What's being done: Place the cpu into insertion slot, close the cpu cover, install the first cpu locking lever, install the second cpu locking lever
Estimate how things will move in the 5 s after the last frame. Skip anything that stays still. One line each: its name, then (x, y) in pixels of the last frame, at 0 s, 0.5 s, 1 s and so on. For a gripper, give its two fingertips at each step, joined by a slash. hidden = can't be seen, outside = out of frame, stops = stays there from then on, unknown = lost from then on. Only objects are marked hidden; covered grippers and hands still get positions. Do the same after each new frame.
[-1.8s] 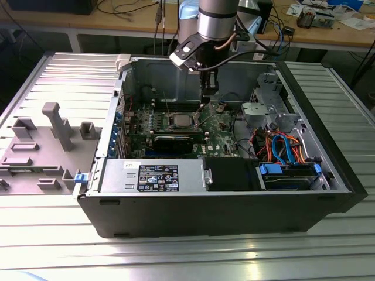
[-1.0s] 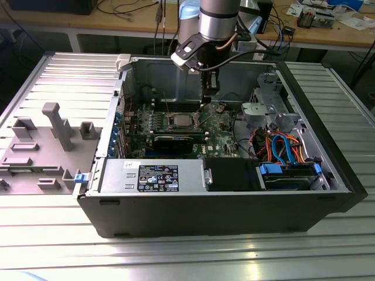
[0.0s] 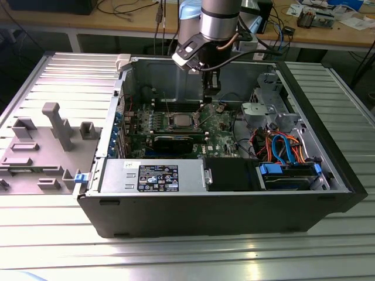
gripper: (207, 103)/(207, 103) (207, 103)/(207, 103) (208, 103)/(208, 103) (211, 103)/(211, 103) (212, 103)/(212, 103) (212, 103)/(212, 103) (213, 103)/(213, 103) (214, 103)/(214, 103) (215, 103)/(215, 103) stops

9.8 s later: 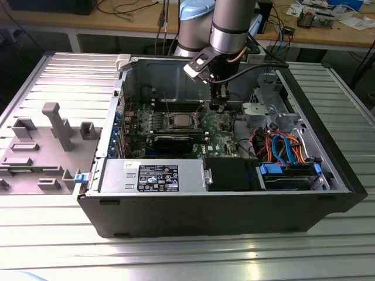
gripper: (214, 109)/(214, 109) (213, 109)/(213, 109) (211, 109)/(211, 109) (210, 109)/(210, 109) (209, 109)/(209, 109) (208, 109)/(208, 109) stops

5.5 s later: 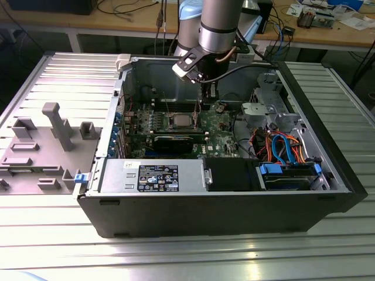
metal cpu socket cover: (197, 112) (196, 112) (191, 115) (182, 120) stops
gripper: (205, 109)/(205, 109) (204, 109)/(204, 109) (204, 109)/(204, 109) (203, 109)/(203, 109) (201, 109)/(201, 109) (198, 110)/(198, 110) (193, 112)/(193, 112) (182, 116)/(182, 115) (177, 118)/(177, 117) stops

